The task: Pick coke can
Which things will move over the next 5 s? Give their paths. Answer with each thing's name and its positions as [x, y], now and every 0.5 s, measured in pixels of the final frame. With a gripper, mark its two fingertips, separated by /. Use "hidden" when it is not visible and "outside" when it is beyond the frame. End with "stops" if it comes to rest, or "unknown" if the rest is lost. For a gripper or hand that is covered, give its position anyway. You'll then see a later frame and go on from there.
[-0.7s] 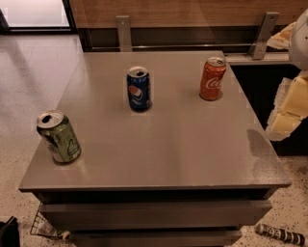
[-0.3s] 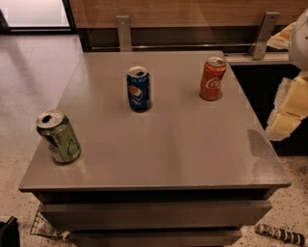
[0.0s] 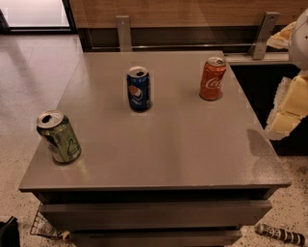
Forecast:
red coke can: [213, 79] [213, 79] [213, 79] [213, 79] [213, 79] [213, 79] [213, 79] [211, 79] [207, 79] [203, 75] [192, 65]
robot gripper: [271, 135]/[268, 43] [258, 114]/[262, 37] [244, 93]/[257, 31] [234, 80]/[252, 33] [231, 83]/[250, 41] [223, 84]/[240, 46] [208, 85]/[223, 52] [195, 82]/[206, 58] [193, 78]/[201, 60] [190, 73]/[196, 57] [179, 62]/[185, 46]

